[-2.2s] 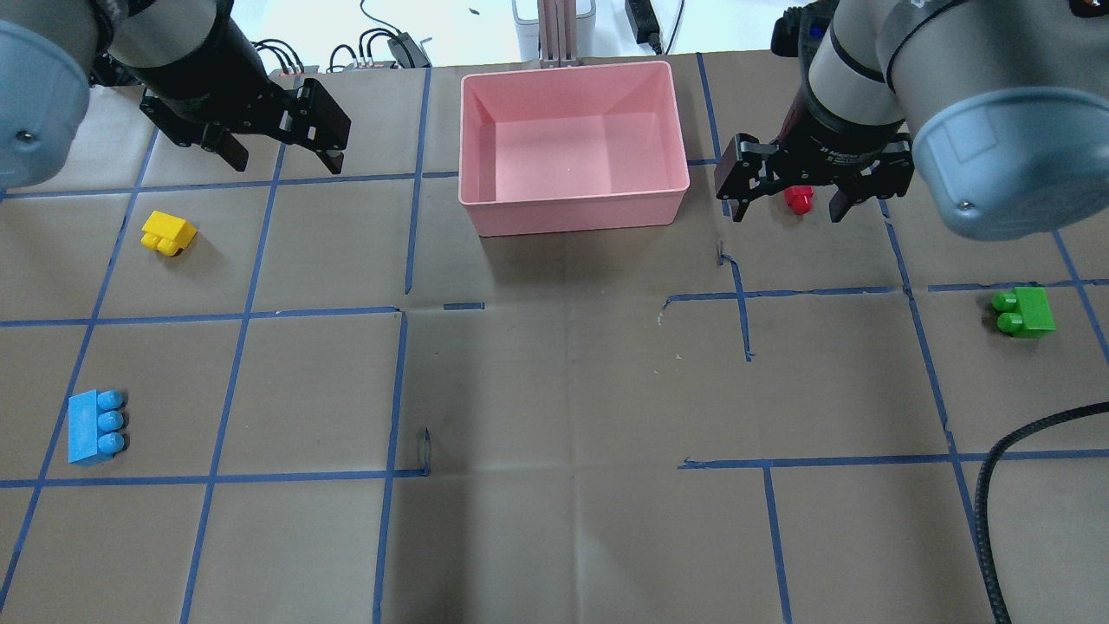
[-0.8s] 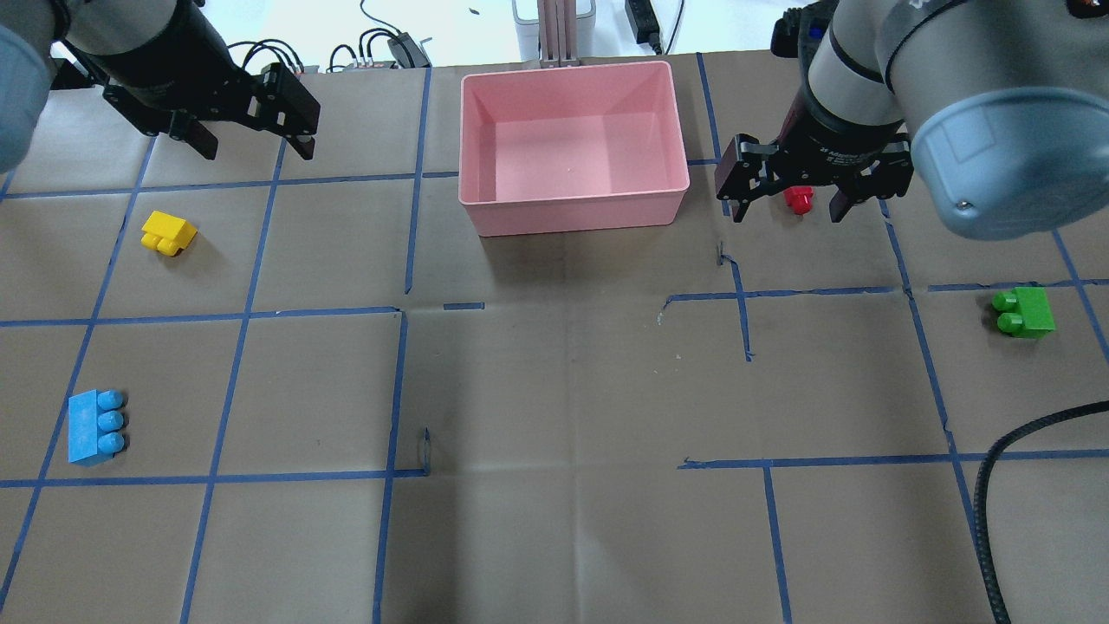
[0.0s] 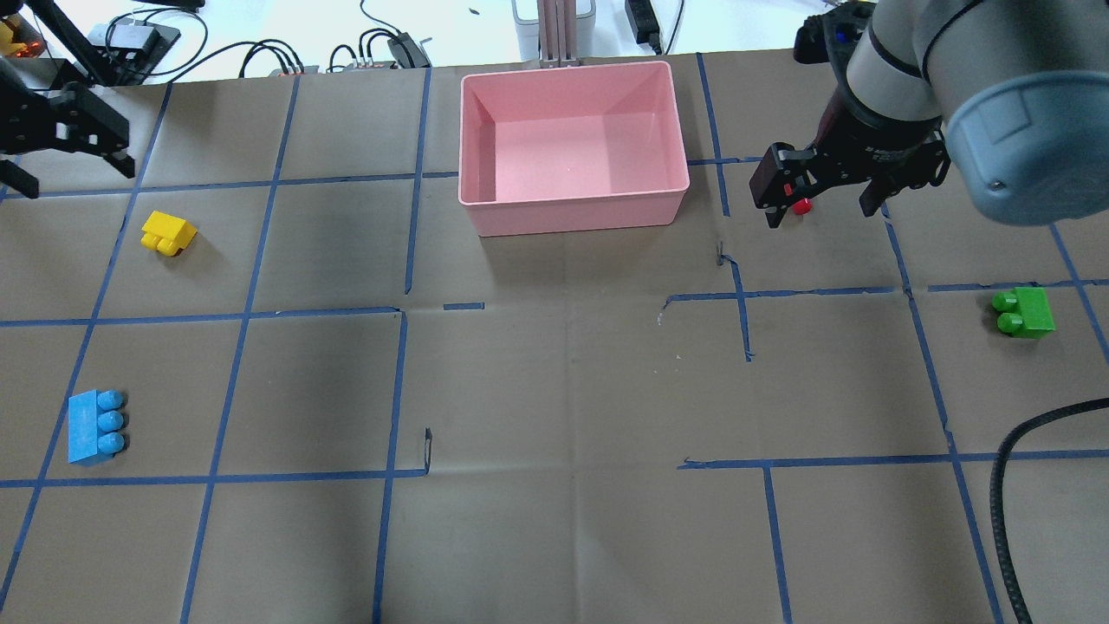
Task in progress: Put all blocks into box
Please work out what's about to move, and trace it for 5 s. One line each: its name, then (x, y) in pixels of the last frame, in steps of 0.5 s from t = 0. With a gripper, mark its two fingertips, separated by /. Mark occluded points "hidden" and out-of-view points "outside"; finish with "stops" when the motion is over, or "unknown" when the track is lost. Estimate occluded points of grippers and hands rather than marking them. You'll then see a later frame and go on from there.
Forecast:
blue block: (95, 426) (95, 426) (95, 426) (95, 426) (95, 426) (95, 426) (96, 426) (97, 426) (99, 426) (94, 412) (69, 360)
robot's left gripper: (41, 191)/(130, 172) outside/(8, 264) outside/(1, 330) (6, 403)/(72, 376) (49, 421)/(109, 395) (58, 416)/(115, 389) (66, 417)/(122, 391) (68, 421)/(123, 394) (77, 427)/(128, 400) (90, 423)/(126, 404) (78, 410)/(114, 391)
robot's right gripper: (775, 220)/(861, 211) (888, 203)/(972, 185) (1023, 212)/(1105, 195) (1048, 236)/outside (1026, 270)/(1096, 265) (1023, 285)/(1092, 285) (1019, 294)/(1086, 297) (1004, 308)/(1070, 311) (999, 309)/(1064, 312) (992, 314)/(1055, 317) (994, 316)/(1046, 319)

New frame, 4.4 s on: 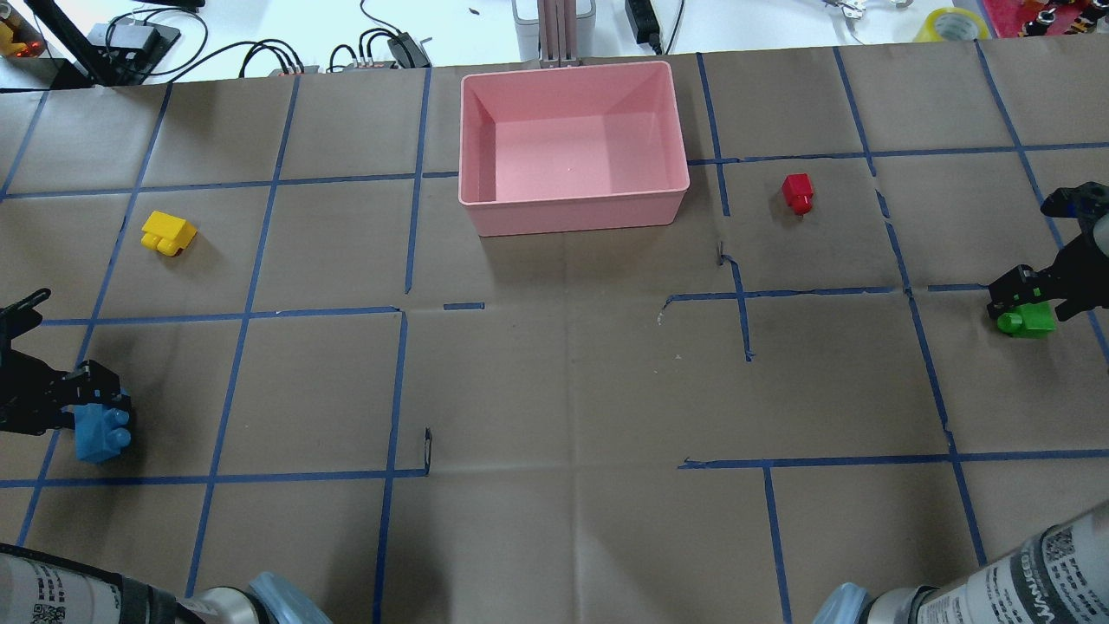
blue block: (100, 426) (75, 374) (50, 322) (75, 251) (212, 138) (404, 82) (505, 116) (519, 162) stops
green block: (1026, 314) (1030, 311) (1035, 309) (1045, 284) (1068, 209) (1029, 146) (900, 109) (782, 80) (704, 75) (619, 74) (578, 94)
robot's left gripper: (86, 425)/(127, 404) (86, 417)/(122, 398) (42, 368)/(80, 349) (42, 248)/(83, 232) (174, 122)/(217, 117) (394, 81)/(436, 75) (494, 114)/(532, 108) (492, 127)/(532, 122) (460, 82)/(523, 73) (328, 58)/(394, 44) (170, 92)/(235, 78)
robot's right gripper: (994, 313)/(1057, 316) (992, 315)/(1049, 319) (1002, 317)/(1043, 319) (1023, 293)/(1067, 294) (1043, 211)/(1092, 209) (995, 151)/(1041, 145) (872, 116)/(909, 109) (757, 91)/(790, 83) (705, 78)/(738, 73) (595, 80)/(628, 77) (541, 80)/(580, 76)

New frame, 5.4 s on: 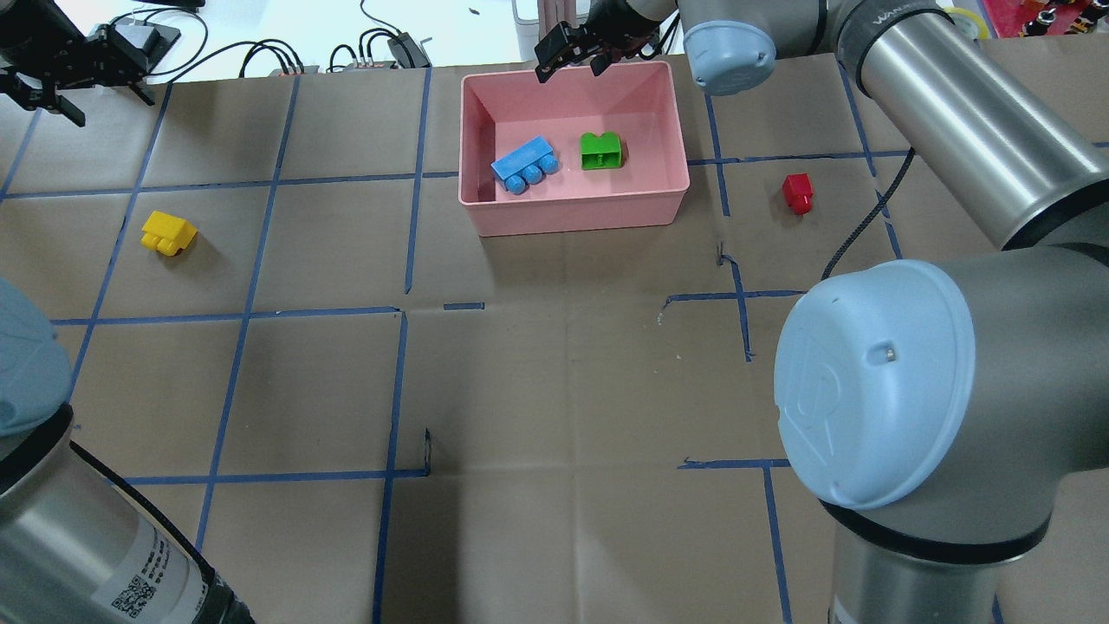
red block: (797, 192) (797, 192) (797, 192) (797, 192) (797, 192) (797, 192) (797, 196) (807, 171) (832, 132) (757, 111) (631, 108)
robot's left gripper: (83, 120)/(147, 99) (67, 162)/(119, 119) (18, 198)/(65, 144) (23, 231)/(62, 177) (95, 219)/(132, 172) (145, 230)/(181, 188) (144, 234)/(180, 192) (140, 255)/(176, 212) (134, 261)/(168, 218) (140, 256)/(168, 221) (147, 248)/(165, 225)
robot's right gripper: (543, 77)/(594, 71) (635, 49)/(692, 40) (757, 90)/(820, 80) (785, 160)/(846, 148) (777, 185)/(835, 174) (772, 197)/(825, 188) (782, 201)/(806, 197) (791, 180)/(813, 176) (811, 140)/(835, 135) (738, 112)/(762, 113) (609, 106)/(631, 110)

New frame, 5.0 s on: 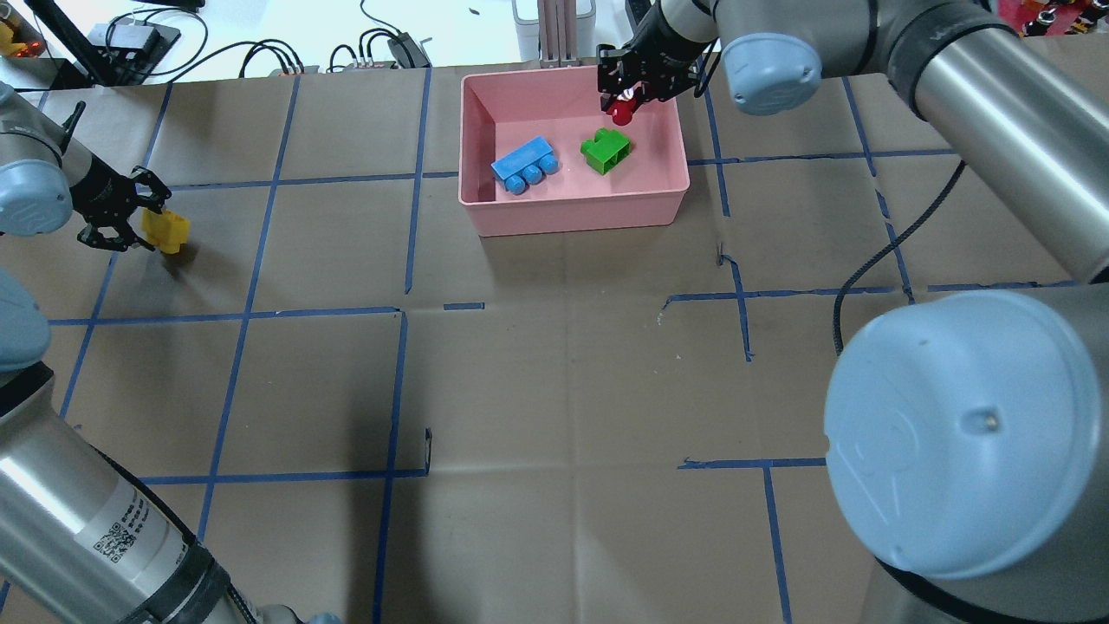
red block: (622, 107) (586, 125) (575, 177) (578, 190) stops
yellow block: (163, 229) (167, 223) (164, 209) (135, 187) (94, 179) (108, 165) (219, 135) (367, 99) (468, 100) (503, 118) (506, 128)
robot's left gripper: (147, 246)/(164, 225) (154, 234)/(163, 221) (154, 220)/(157, 217) (130, 199)/(132, 195) (86, 182)/(89, 178) (70, 187)/(75, 184) (228, 106)/(232, 105) (375, 79)/(379, 78) (457, 92)/(460, 90) (482, 110)/(501, 105) (444, 84)/(501, 69)
robot's right gripper: (604, 106)/(626, 109) (568, 95)/(606, 99) (560, 86)/(617, 92) (573, 70)/(631, 75) (671, 57)/(734, 50) (757, 97)/(830, 79) (781, 204)/(865, 191) (780, 228)/(871, 216) (759, 228)/(852, 217) (761, 226)/(855, 214) (766, 224)/(863, 212)

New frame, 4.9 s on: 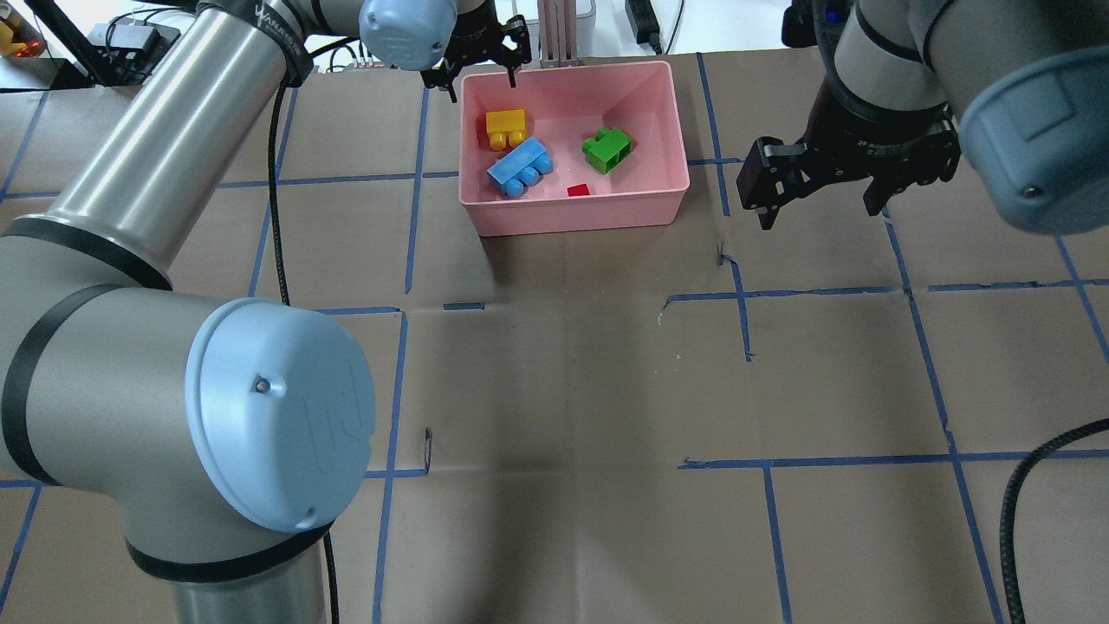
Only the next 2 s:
robot's left gripper: (455, 95)/(505, 82) (364, 45)/(433, 27) (266, 72)/(351, 63) (224, 166)/(309, 170) (240, 190)/(322, 196)

